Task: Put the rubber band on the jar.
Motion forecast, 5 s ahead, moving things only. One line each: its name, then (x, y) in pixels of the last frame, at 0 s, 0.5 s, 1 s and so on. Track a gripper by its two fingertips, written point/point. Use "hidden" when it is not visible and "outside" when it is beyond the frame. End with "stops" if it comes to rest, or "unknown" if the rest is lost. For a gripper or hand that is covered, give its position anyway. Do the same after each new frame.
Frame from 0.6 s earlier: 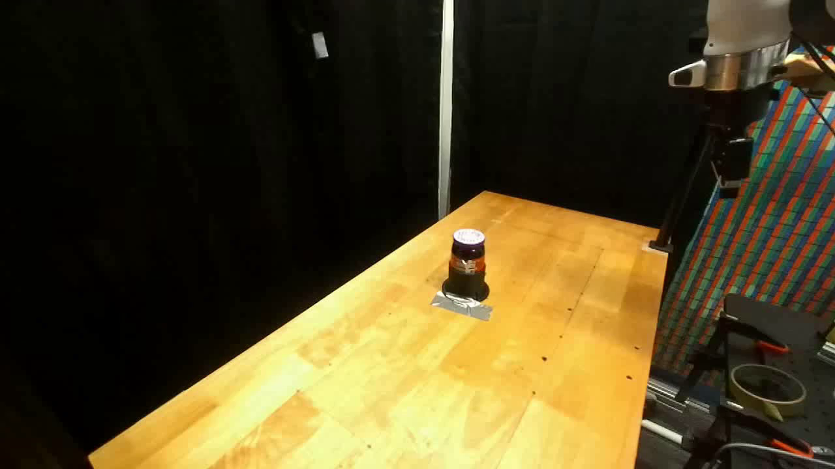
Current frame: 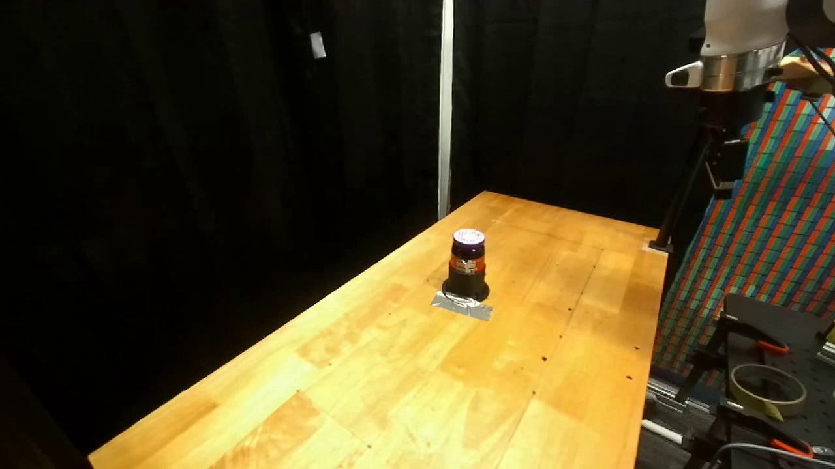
rubber band: (716, 188) (628, 196) (540, 205) (479, 219) (459, 230) (456, 234) (460, 237) (465, 239) (470, 244) (471, 249) (474, 253)
gripper: (713, 174)/(722, 197) (632, 199)/(633, 218) (544, 204)/(527, 212) (485, 216)/(465, 226) (466, 225)/(447, 239) (464, 230)/(447, 244) (469, 237)/(454, 252) (473, 241)/(460, 256) (482, 243)/(472, 259) (491, 248)/(484, 267) (496, 255)/(491, 274)

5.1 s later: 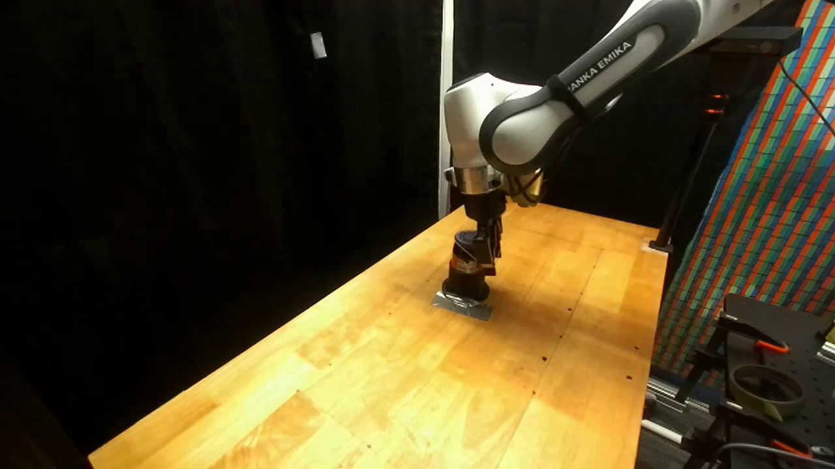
gripper: (496, 256)/(491, 274) (506, 269)/(504, 274) (513, 275)/(510, 281) (514, 272)/(511, 277) (515, 268)/(511, 273) (517, 277)/(513, 281) (503, 269)/(498, 272) (495, 255)/(490, 258) (505, 254)/(500, 256) (516, 250)/(510, 253) (519, 227)/(502, 237)

